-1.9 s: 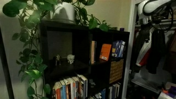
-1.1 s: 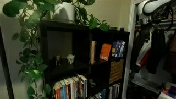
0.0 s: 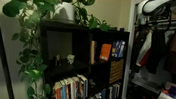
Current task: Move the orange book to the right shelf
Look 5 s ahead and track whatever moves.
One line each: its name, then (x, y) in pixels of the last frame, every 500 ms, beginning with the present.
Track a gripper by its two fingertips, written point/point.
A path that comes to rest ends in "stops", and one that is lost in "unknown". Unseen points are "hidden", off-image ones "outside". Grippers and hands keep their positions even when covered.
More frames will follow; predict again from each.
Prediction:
gripper: (143, 41)/(142, 43) (138, 43)/(136, 44) (132, 45)/(129, 46) (126, 45)/(123, 46) (126, 45)/(122, 46) (122, 43)/(118, 44) (120, 44)/(115, 45) (117, 47)/(112, 47) (115, 49)/(110, 48) (112, 48)/(107, 48) (112, 49)/(107, 49)

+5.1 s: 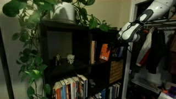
gripper: (113, 49)/(107, 49) (112, 50)/(107, 50) (112, 50)/(107, 50) (112, 50)/(107, 50) (111, 50)/(105, 50) (111, 51)/(106, 51) (111, 52)/(105, 52) stops

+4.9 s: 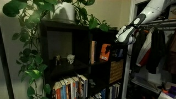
orange book: (105, 52) (105, 52) (106, 52) (106, 52) (106, 52) (107, 52) (107, 52) (108, 52) (109, 52) (110, 52) (111, 52)
gripper: (110, 52)/(106, 52) (110, 52)/(107, 52) (109, 53)/(107, 53) (109, 53)/(108, 53) (109, 53)/(108, 53) (110, 53)/(109, 53) (111, 53)/(110, 53) (112, 53)/(110, 53) (113, 53)/(111, 53) (114, 53)/(113, 53) (116, 53)/(115, 53)

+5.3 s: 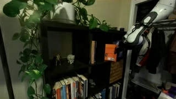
orange book: (111, 53) (112, 53) (113, 53) (115, 53) (116, 52) (117, 51) (118, 51) (119, 50) stops
gripper: (116, 53)/(115, 53) (117, 53)/(116, 53) (119, 53)/(117, 53) (119, 53)/(118, 53) (121, 52)/(120, 52) (122, 52)/(121, 52) (124, 51)/(122, 51) (124, 51)/(123, 51) stops

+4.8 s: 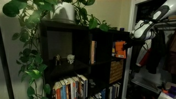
orange book: (120, 50) (118, 49) (117, 49) (116, 50) (116, 50) stops
gripper: (125, 50)/(123, 50) (122, 49)/(121, 49) (121, 49)/(119, 49) (119, 50)/(118, 50) (117, 51)/(116, 51) (117, 51)/(115, 51) (116, 51)/(115, 51) (116, 51)/(115, 51) (117, 51)/(115, 51) (119, 52)/(115, 51) (120, 51)/(115, 51)

